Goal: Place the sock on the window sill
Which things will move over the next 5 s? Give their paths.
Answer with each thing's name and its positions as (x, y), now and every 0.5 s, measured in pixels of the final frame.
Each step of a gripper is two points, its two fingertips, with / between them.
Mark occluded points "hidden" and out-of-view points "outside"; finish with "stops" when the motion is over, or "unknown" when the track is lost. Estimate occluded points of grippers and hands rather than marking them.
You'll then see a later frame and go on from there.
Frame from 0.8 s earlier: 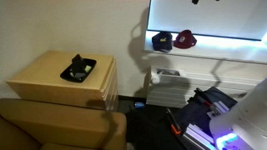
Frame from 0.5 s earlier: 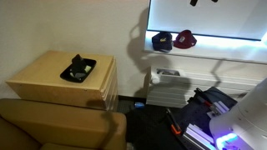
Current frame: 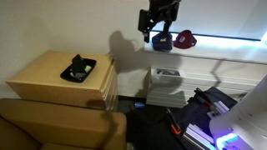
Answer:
black and gray sock: (78, 67) (78, 67) (78, 67) (78, 67) (78, 67) (78, 67) (78, 67) (78, 67) hidden hidden (77, 58)
robot gripper: (147, 42)/(165, 34) (131, 53)/(151, 48) (115, 64)/(136, 61) (89, 64)/(112, 65) (84, 65)/(106, 67) (75, 62)/(96, 63) (73, 62)/(92, 64) (74, 66)/(91, 69) (78, 69)/(85, 71) (79, 64)/(81, 65) (78, 50)/(81, 51)

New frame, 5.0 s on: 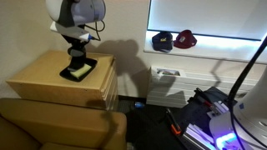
black and gray sock: (77, 58) (103, 47) (128, 37) (147, 41) (164, 38) (177, 33) (184, 29) (190, 25) (197, 31) (205, 40) (206, 44)
robot gripper: (78, 50)/(81, 51) (103, 36)/(105, 37) (127, 24)/(129, 25) (148, 29)/(150, 29) (166, 28)/(169, 28) (179, 23)/(181, 23) (186, 20)/(188, 21) (192, 18)/(194, 18) (198, 25)/(200, 25) (204, 36)/(206, 37) (204, 32)/(206, 32)

